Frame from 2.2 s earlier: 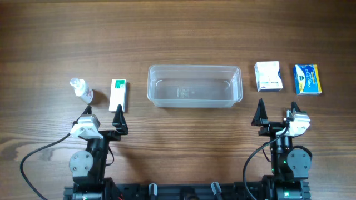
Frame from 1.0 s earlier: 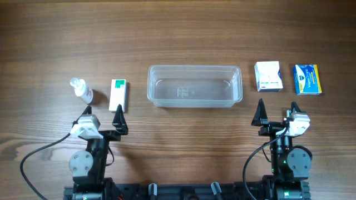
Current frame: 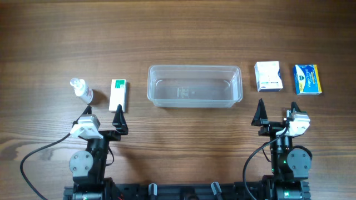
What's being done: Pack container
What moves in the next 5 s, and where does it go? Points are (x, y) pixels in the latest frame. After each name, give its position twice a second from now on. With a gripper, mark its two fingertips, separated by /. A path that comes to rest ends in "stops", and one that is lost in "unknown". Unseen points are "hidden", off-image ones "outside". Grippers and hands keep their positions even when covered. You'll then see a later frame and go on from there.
white medicine box with blue print: (269, 76) (269, 76) (269, 76) (269, 76) (269, 76) (269, 76) (269, 77) (270, 70) (260, 65) (225, 76) (219, 85)
robot's right gripper: (262, 100)/(292, 102) (277, 95)/(307, 96) (271, 55)/(307, 54) (263, 62)/(289, 68) (261, 72)/(287, 75) (257, 74)/(282, 73) (255, 78)/(277, 78) (259, 79)/(274, 79) (254, 61)/(270, 63) (204, 75)/(221, 77) (208, 85)/(225, 86)

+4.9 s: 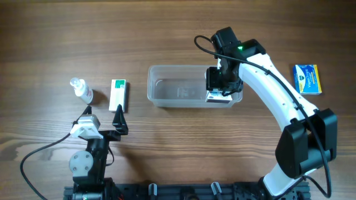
blue and yellow VapoDrops box: (307, 79) (307, 79) (307, 79) (307, 79) (307, 79) (307, 79) (307, 79) (306, 79) (306, 79) (283, 78) (255, 78)
robot's right gripper: (209, 87)/(226, 88) (209, 83)/(226, 82) (207, 84)/(225, 83) (206, 81)/(229, 80) (287, 59)/(318, 62) (302, 74)/(331, 73) (295, 78)/(322, 77) (294, 81)/(319, 81) (296, 80)/(316, 81) (290, 66)/(307, 72) (220, 63)/(239, 63)

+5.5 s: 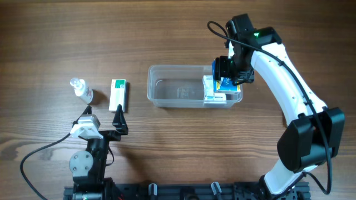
blue and yellow VapoDrops box: (226, 77) (226, 82) (225, 85) (223, 86) stops
small dark green box with round logo: hidden hidden hidden hidden hidden hidden (297, 119) (297, 119) (297, 119) (293, 110) (279, 83)
robot's right gripper: (216, 78)/(236, 80) (216, 83)/(235, 84) (215, 84)/(235, 85) (215, 86)/(236, 87) (213, 83)/(236, 84) (275, 86)/(306, 91) (299, 103)/(332, 107) (295, 113)/(324, 114) (288, 115)/(315, 117) (288, 119)/(306, 122) (284, 107)/(300, 109)

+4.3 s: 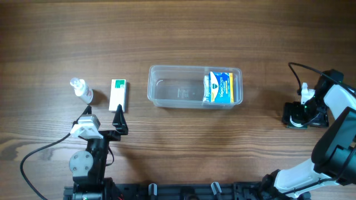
small dark green box with round logo: (297, 119) (284, 92) (251, 73) (222, 76) (209, 78) (201, 82) (197, 86) (195, 89) stops
robot's left gripper: (91, 106)/(119, 105) (91, 106)/(119, 105) (91, 106)/(119, 105) (91, 106)/(119, 105) (91, 106)/(119, 105) (91, 106)/(119, 105) (91, 106)/(119, 105) (91, 106)/(119, 105) (91, 106)/(119, 105) (73, 97)/(106, 97) (84, 47)/(115, 43)
robot's right gripper: (284, 120)/(310, 124) (289, 121)/(305, 124) (237, 69)/(254, 67) (213, 81)/(230, 78) (200, 79)/(217, 77) (190, 82)/(207, 81) (187, 81)/(206, 79) (273, 40)/(304, 42) (302, 44)/(332, 53) stops

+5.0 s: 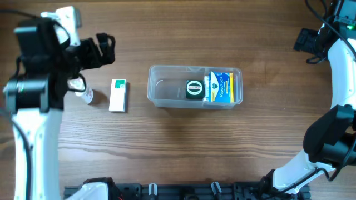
slim white and green box: (118, 96) (118, 96) (118, 96) (118, 96) (118, 96) (118, 97) (118, 70) (163, 74) (179, 87) stops
robot's left gripper: (80, 44)/(112, 39) (98, 80)/(125, 75) (107, 95)/(132, 92) (108, 96)/(133, 93) (108, 99)/(132, 96) (115, 99)/(125, 98) (112, 73)/(121, 72) (164, 69)/(176, 70) (166, 70)/(183, 71) (82, 67)/(114, 63) (59, 85)/(89, 79)

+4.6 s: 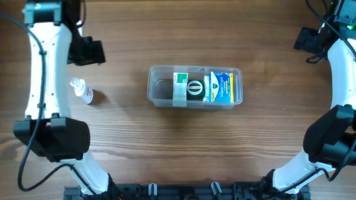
small white bottle: (82, 91) (82, 91) (82, 91) (82, 91) (82, 91) (83, 88) (89, 76) (125, 64) (159, 61) (160, 70) (160, 80)
robot's left gripper: (68, 70)/(100, 64) (63, 89)/(92, 83) (66, 87)/(94, 83) (68, 90)/(94, 89) (74, 90)/(89, 89) (78, 89)/(85, 89) (82, 91)/(89, 90) (124, 52)/(131, 52) (160, 62)/(167, 62) (156, 71)/(163, 71) (157, 77)/(164, 77)

